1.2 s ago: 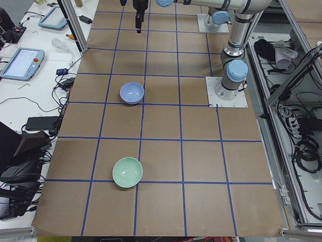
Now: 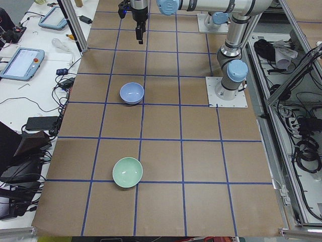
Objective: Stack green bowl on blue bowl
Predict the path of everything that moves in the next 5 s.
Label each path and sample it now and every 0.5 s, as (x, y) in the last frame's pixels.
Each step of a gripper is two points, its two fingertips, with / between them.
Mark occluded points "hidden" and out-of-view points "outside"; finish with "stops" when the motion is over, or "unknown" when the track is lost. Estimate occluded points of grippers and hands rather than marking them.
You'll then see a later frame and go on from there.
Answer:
green bowl: (127, 172) (127, 172) (127, 172) (127, 172) (127, 172) (127, 169) (126, 157) (125, 146) (124, 120) (123, 91) (126, 89)
black robot gripper: (141, 44)/(142, 33) (137, 85)/(147, 75) (133, 126)/(150, 116) (133, 157)/(151, 154) (135, 171)/(149, 171) (137, 172)/(145, 172) (137, 160)/(144, 160) (138, 148)/(142, 148) (137, 121)/(140, 121) (136, 92)/(138, 91) (136, 89)/(140, 88)

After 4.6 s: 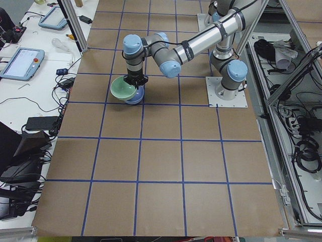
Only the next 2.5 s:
green bowl: (123, 88) (126, 90) (129, 91) stops
black robot gripper: (135, 89)/(138, 88) (136, 89)/(141, 88) (136, 89)/(144, 89) (138, 85)/(147, 83) (142, 65)/(150, 60) (146, 46)/(154, 36)

